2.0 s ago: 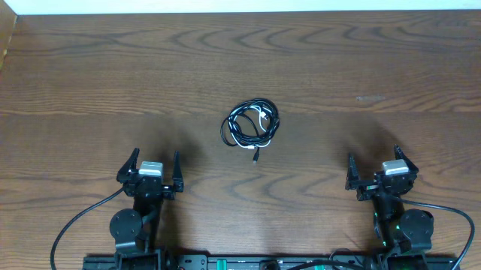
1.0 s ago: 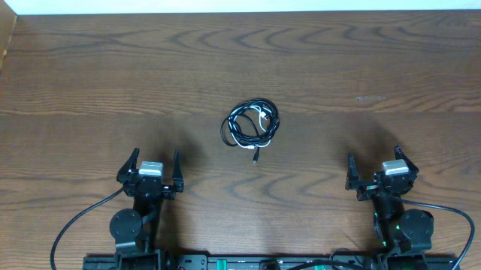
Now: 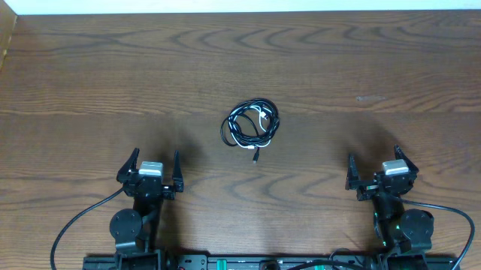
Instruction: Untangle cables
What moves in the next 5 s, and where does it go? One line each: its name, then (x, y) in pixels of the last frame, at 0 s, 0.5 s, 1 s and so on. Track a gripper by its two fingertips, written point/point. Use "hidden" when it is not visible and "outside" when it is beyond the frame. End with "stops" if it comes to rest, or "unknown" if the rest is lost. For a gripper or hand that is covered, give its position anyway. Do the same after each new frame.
robot's left gripper: (140, 151)/(177, 155) (140, 151)/(177, 155) (140, 151)/(177, 155) (140, 151)/(177, 155) (140, 151)/(177, 155) (142, 152)/(179, 156) (143, 133)/(179, 139) (140, 115)/(176, 120) (163, 106)/(197, 114) (200, 106)/(229, 114) (194, 106)/(223, 107)
robot's right gripper: (349, 154)/(392, 147) (349, 154)/(392, 147) (349, 154)/(392, 147) (349, 154)/(392, 147) (349, 154)/(392, 147) (348, 154)/(390, 146) (347, 154)/(389, 144) (343, 128)/(386, 115) (323, 86)/(359, 72) (313, 84)/(344, 73) (313, 77)/(340, 65)

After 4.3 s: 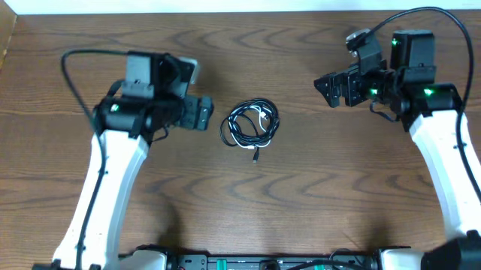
black cable: (253, 124) (253, 124) (253, 124) (253, 124) (253, 124) (253, 121) (248, 116) (234, 109) (243, 107) (250, 105) (249, 105)
white cable: (251, 127) (251, 127) (251, 127) (251, 127) (251, 127) (252, 126) (247, 123) (229, 120) (242, 115) (252, 111) (251, 111)
robot's left gripper: (182, 99)/(214, 109) (200, 103)/(230, 108) (208, 115)/(232, 115) (216, 122)/(235, 121) (217, 123)/(232, 125) (228, 125)/(229, 125) (235, 94)/(236, 94) (248, 61)/(249, 61) (253, 52)/(254, 52) (253, 52)/(254, 53) (252, 59)/(253, 59)
robot's right gripper: (315, 83)/(346, 70) (312, 78)/(340, 65) (308, 81)/(333, 71) (305, 83)/(329, 74) (304, 84)/(328, 75) (304, 84)/(329, 75) (304, 83)/(328, 74) (292, 83)/(316, 74) (290, 83)/(314, 75) (278, 90)/(301, 83) (260, 101)/(279, 93)

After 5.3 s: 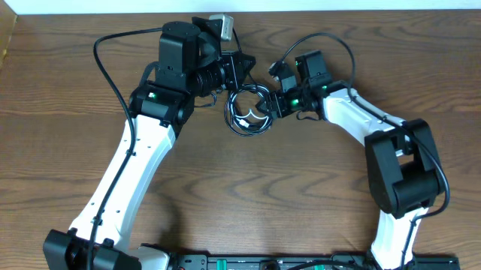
black cable: (248, 106) (260, 96) (271, 85) (268, 86) (271, 88) (274, 90) (284, 90) (294, 91) (304, 91) (277, 116) (284, 114)
white cable: (250, 111) (263, 98) (277, 86) (274, 88) (276, 88) (279, 88) (288, 92) (297, 95) (307, 99) (276, 129) (276, 125)
robot's left gripper: (253, 59)/(254, 60) (248, 67)/(249, 67) (245, 70)/(246, 70) (257, 71)/(258, 71) (253, 93)/(254, 93) (257, 108)/(258, 108) (267, 95)/(268, 96) (253, 88)/(262, 89) (197, 73)/(228, 68) (183, 77)/(214, 70) (182, 79)/(213, 71)
robot's right gripper: (259, 106)/(271, 101) (288, 86)/(289, 85) (290, 77)/(291, 77) (284, 79)/(285, 79) (286, 80)/(287, 80) (289, 80)/(290, 79) (286, 81)/(287, 81) (286, 86)/(287, 86) (321, 80)/(322, 80) (258, 122)/(279, 107) (281, 85)/(303, 79)

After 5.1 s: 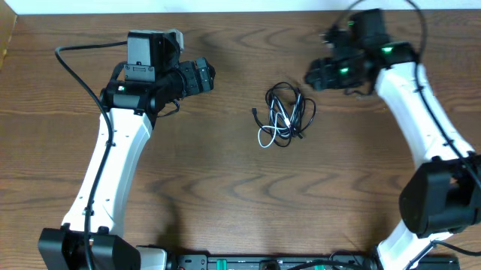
black cable: (286, 114) (281, 113) (275, 113) (270, 113) (277, 116) (292, 104) (295, 95) (317, 72) (336, 79) (316, 116) (297, 114)
white cable: (276, 124) (273, 124) (270, 124) (268, 124) (275, 129) (288, 122) (292, 113) (314, 82) (336, 94) (316, 131) (304, 133)
robot's left gripper: (182, 79)/(213, 72) (184, 86)/(214, 79) (184, 86)/(214, 79) (184, 86)/(214, 79) (184, 86)/(214, 79) (185, 86)/(213, 80) (203, 86)/(231, 82) (202, 82)/(233, 78) (201, 80)/(234, 77) (204, 78)/(237, 77) (242, 76)/(271, 88)
robot's right gripper: (306, 79)/(327, 78) (320, 110)/(338, 115) (298, 109)/(312, 112) (270, 112)/(281, 113) (287, 111)/(287, 111) (305, 68)/(305, 68) (309, 48)/(309, 48) outside outside outside outside

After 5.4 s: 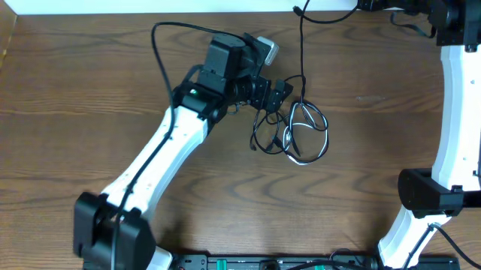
black cable: (293, 116) (292, 116) (271, 109) (227, 75) (262, 87) (259, 75) (253, 80) (247, 86) (245, 87) (244, 89) (256, 87)
white cable: (304, 133) (304, 133) (284, 121) (208, 100) (260, 106) (258, 93) (254, 98) (250, 103) (249, 104) (248, 104) (268, 99)
robot's left gripper: (260, 72)/(291, 88) (276, 77)/(287, 83) (251, 65)/(252, 65) (216, 45)/(217, 46) (207, 36)/(209, 36) (199, 33)/(200, 33) (242, 44)/(243, 44) (243, 36)/(244, 36) (243, 36)/(244, 36) (240, 36)/(242, 35) (220, 42)/(222, 42)
robot's right gripper: outside outside outside (398, 22)/(398, 22) (407, 62)/(407, 62) (418, 67)/(435, 76) (353, 58)/(369, 60) (287, 70)/(297, 59) (261, 96)/(263, 76) (251, 102)/(251, 87) (251, 99)/(251, 99)

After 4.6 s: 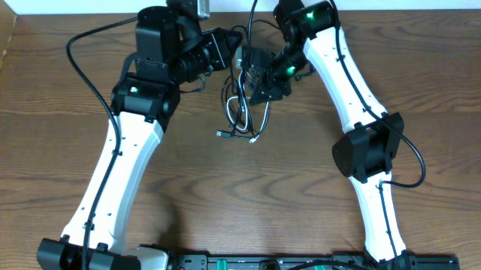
black cable: (244, 89) (258, 86) (271, 84) (219, 113) (228, 104) (234, 102) (236, 101) (235, 93) (240, 87) (256, 92) (272, 80)
white cable: (248, 104) (271, 98) (294, 93) (225, 113) (232, 106) (239, 105) (241, 105) (241, 96) (257, 91) (286, 98) (296, 92)
robot's left gripper: (238, 35)/(239, 35) (216, 43)/(217, 43) (202, 57)/(203, 57) (196, 64)/(197, 64) (207, 50)/(209, 50) (218, 43)/(219, 42) (220, 44)/(221, 43) (221, 44)/(221, 44) (211, 52)/(212, 52) (165, 75)/(167, 74) (174, 77)/(175, 77)
robot's right gripper: (252, 102)/(251, 90) (253, 93)/(253, 93) (307, 36)/(307, 36) (368, 11)/(368, 11) (314, 33)/(329, 23) (261, 74)/(273, 55) (241, 84)/(248, 62) (230, 54)/(230, 54) (283, 44)/(283, 44) (366, 55)/(366, 55) (344, 63)/(344, 63)

